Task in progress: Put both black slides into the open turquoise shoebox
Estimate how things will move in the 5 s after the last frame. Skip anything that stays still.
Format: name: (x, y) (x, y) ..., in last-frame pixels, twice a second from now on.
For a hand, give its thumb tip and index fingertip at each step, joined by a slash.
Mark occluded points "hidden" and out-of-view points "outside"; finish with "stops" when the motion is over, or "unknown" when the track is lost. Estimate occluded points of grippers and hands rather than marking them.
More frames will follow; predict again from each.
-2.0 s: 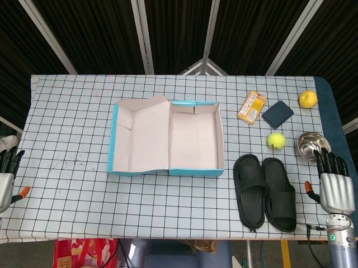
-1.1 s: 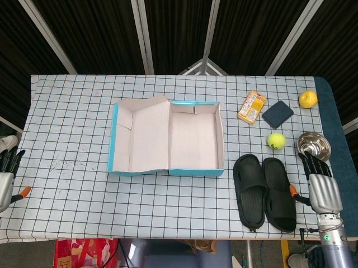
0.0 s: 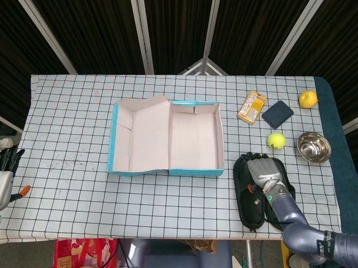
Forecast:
black slide sandal: (250, 192) (250, 192) (250, 192) (250, 192) (249, 194) (252, 195) (261, 182) (251, 163) (218, 144) (199, 132) (190, 124)
right robot hand: (249, 185)/(242, 156) (258, 185)/(252, 155) (256, 187)/(250, 157) (252, 187)/(246, 160) (251, 188)/(245, 163) (256, 186)/(250, 161) (267, 174)/(263, 149) (258, 156)/(255, 129) (227, 137)/(221, 109) (208, 127)/(204, 99) (201, 120)/(198, 94)

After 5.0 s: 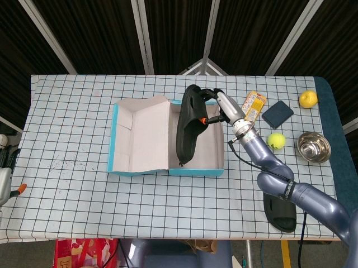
black slide sandal: (190, 124) (188, 127) (189, 130) (187, 132) (184, 134) (183, 135) (185, 137) (185, 137) (185, 138) (185, 141) (185, 142)
turquoise shoebox: (167, 137) (167, 137) (167, 137) (166, 138) (166, 139) (166, 139) (166, 141) (165, 141) (166, 141) (166, 144) (166, 146)
right robot hand: (201, 120)/(198, 94) (198, 124)/(195, 99) (198, 127)/(196, 103) (195, 129)/(193, 106) (193, 130)/(191, 107) (192, 131)/(190, 107) (191, 134)/(190, 111) (192, 134)/(189, 111) (192, 135)/(189, 111) (191, 138)/(188, 114) (189, 141)/(187, 114)

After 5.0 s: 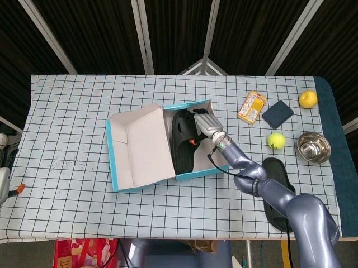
right robot hand: (189, 141)/(187, 114) (197, 144)/(189, 112) (202, 144)/(191, 112) (223, 143)/(215, 106) (273, 157)/(273, 116) (288, 185)/(284, 148) (290, 205)/(284, 168) (295, 219)/(288, 182) (287, 221)/(282, 184) (278, 214)/(274, 179) (284, 222)/(277, 186)

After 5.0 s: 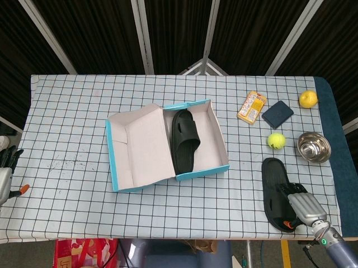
black slide sandal: (279, 195) (279, 195) (279, 195) (278, 194) (285, 188) (284, 158) (246, 137) (211, 128) (193, 128) (193, 130) (197, 132)
left robot hand: (29, 185)/(23, 150) (27, 185)/(22, 149) (29, 185)/(24, 150) (29, 185)/(24, 150) (28, 185)/(22, 150) (27, 185)/(20, 150) (26, 184)/(19, 149) (25, 184)/(18, 149) (23, 183)/(15, 149) stops
right robot hand: (284, 222)/(277, 186) (282, 220)/(275, 185) (282, 218)/(277, 187) (283, 216)/(281, 187) (289, 210)/(289, 180) (287, 184)/(289, 153) (252, 161)/(251, 129) (218, 150)/(215, 118) (201, 148)/(196, 117) (200, 148)/(196, 119) (204, 150)/(199, 122)

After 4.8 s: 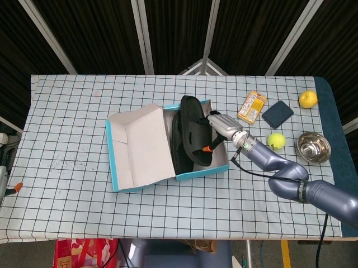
black slide sandal: (196, 132) (198, 133) (199, 134) (203, 136) (208, 137) stops
right robot hand: (202, 149)/(198, 121) (205, 150)/(201, 123) (207, 152)/(203, 125) (212, 152)/(208, 128) (218, 152)/(212, 129) (215, 154)/(209, 129) (210, 149)/(204, 124) (200, 143)/(195, 119) (181, 136)/(180, 116) stops

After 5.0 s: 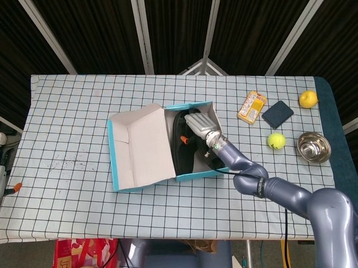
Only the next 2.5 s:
right robot hand: (181, 137)/(181, 118) (184, 136)/(184, 118) (181, 133)/(180, 113) (225, 155)/(218, 134) (266, 171)/(263, 146) (299, 184)/(299, 156)

